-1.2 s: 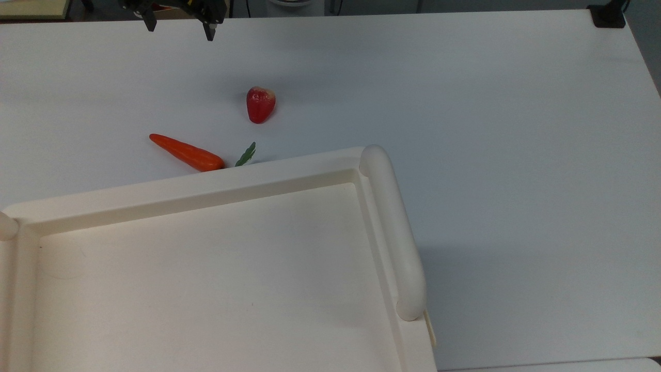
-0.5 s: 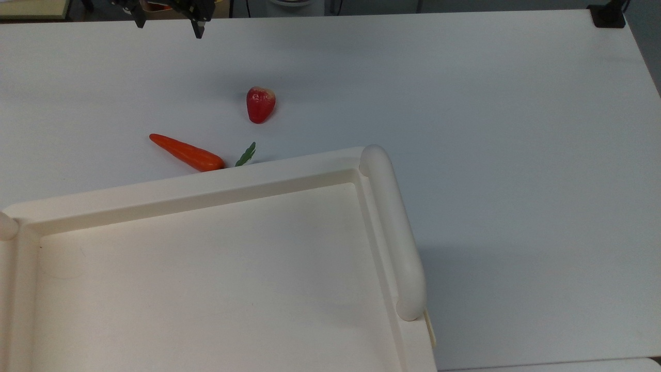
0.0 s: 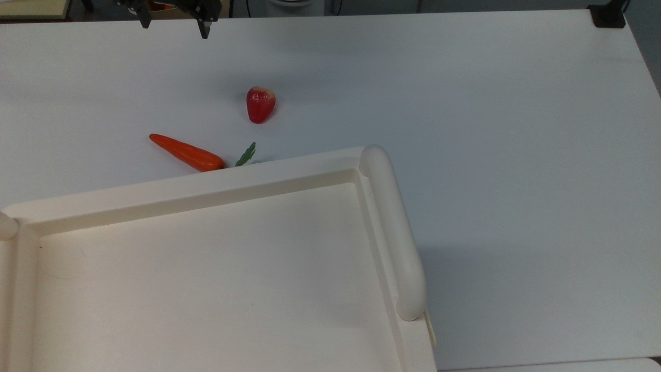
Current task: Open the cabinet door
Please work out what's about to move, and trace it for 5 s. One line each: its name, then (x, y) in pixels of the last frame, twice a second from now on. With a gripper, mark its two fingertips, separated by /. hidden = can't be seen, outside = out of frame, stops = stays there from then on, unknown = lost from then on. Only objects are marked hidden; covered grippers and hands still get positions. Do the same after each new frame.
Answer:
gripper: (155, 28)/(208, 38) (147, 27)/(200, 37) (151, 28)/(203, 38) (148, 33)/(202, 42) (176, 77)/(235, 77) (219, 123)/(286, 120) (259, 154)/(325, 148) (274, 179)/(328, 176) (309, 196)/(328, 195) (311, 197)/(323, 197) (306, 177)/(318, 176)

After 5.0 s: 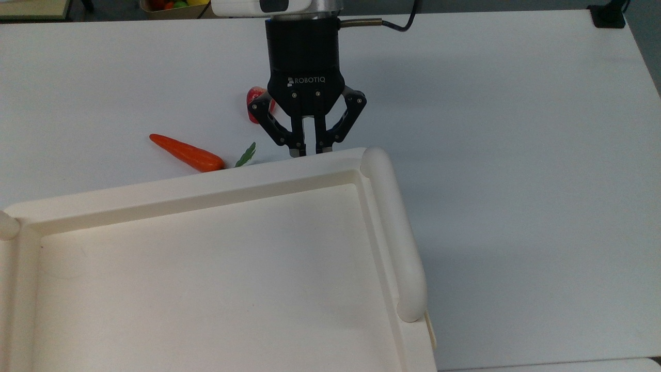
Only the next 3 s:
cream cabinet door: hidden (209, 182) (174, 157) (144, 148) (123, 146) (113, 146) (111, 147)
gripper: (307, 179)/(318, 178) (285, 135)/(297, 135) (198, 53)/(239, 58) (173, 31)/(232, 42) (178, 23)/(233, 33) (178, 19)/(231, 28) (169, 8)/(221, 18)

